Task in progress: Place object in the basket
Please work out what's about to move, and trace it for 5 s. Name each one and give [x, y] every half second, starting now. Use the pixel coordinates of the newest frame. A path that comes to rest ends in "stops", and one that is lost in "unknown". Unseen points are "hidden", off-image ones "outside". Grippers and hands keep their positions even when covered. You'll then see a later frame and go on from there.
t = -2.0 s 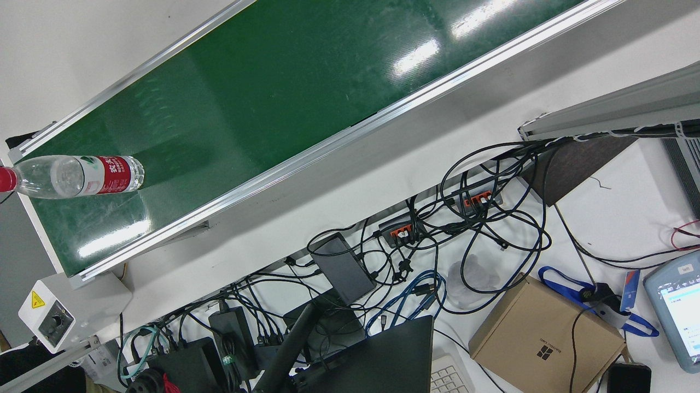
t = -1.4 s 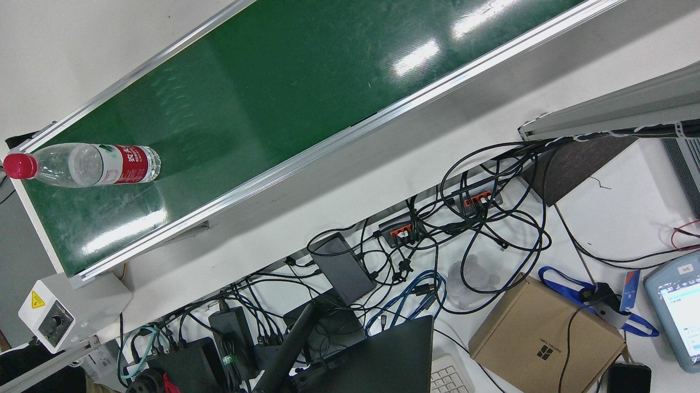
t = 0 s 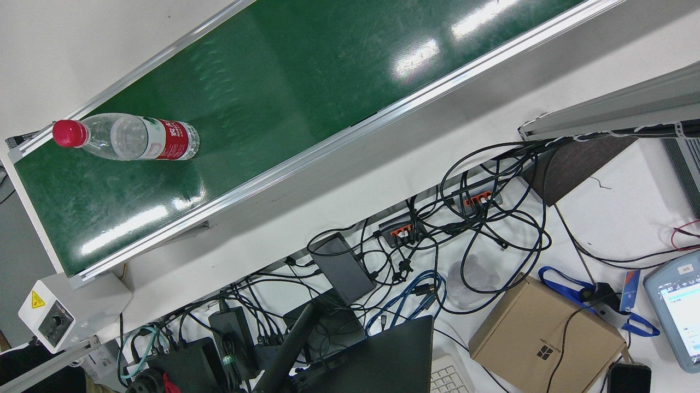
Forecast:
clear plastic bottle with red cap: [129, 136] [146, 126] [164, 116] [181, 105] [200, 94] [219, 83] [238, 71] [258, 58] [278, 46] [299, 35] [320, 25]

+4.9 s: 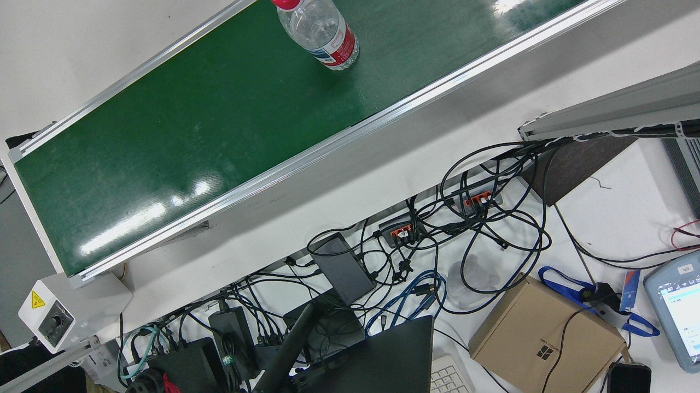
clear plastic bottle with red cap: [317, 26] [341, 15] [365, 4] [387, 3] [408, 1] [423, 0] hidden hidden hidden hidden hidden

